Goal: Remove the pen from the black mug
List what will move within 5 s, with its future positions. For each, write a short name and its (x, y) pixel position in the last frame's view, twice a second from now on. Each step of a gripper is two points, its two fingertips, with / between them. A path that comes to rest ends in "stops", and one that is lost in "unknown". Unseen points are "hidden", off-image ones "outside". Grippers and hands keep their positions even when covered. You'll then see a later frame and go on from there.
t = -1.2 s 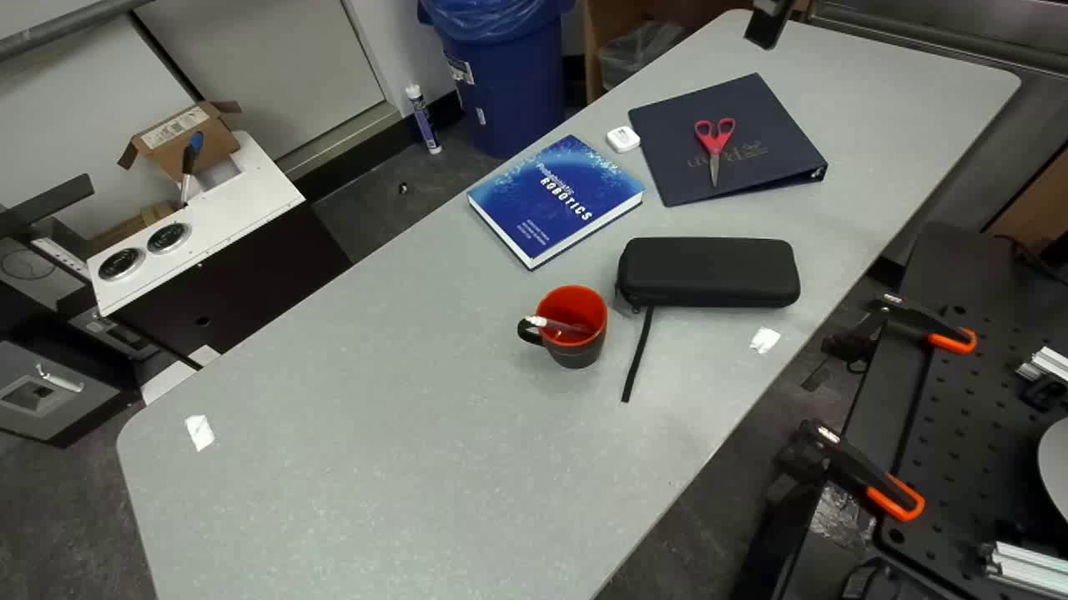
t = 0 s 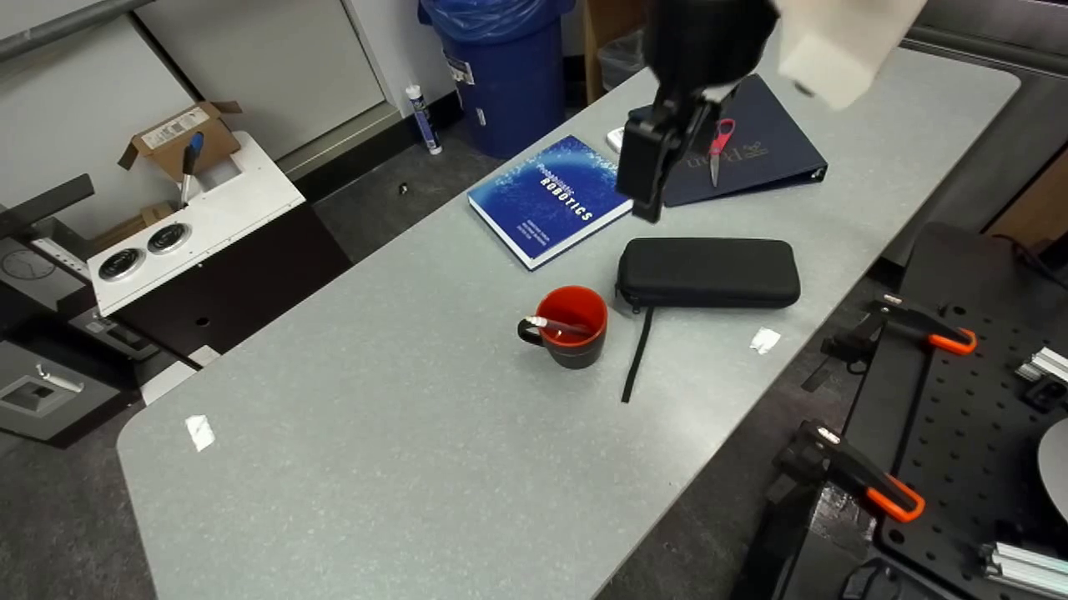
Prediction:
silver pen with white end: (559, 325) (559, 325) (559, 325) (559, 325) (559, 325) (559, 325) (558, 326) (545, 315) (503, 268) (503, 249) (516, 269)
gripper: (696, 145)/(649, 206) (645, 205)/(604, 267) (630, 215)/(589, 275) (583, 261)/(543, 320) (559, 282)/(521, 340) (546, 298)/(521, 337) (531, 311)/(527, 318) (529, 299)/(525, 304) (475, 224)/(469, 230) (480, 211)/(474, 215) (498, 239)/(493, 243)

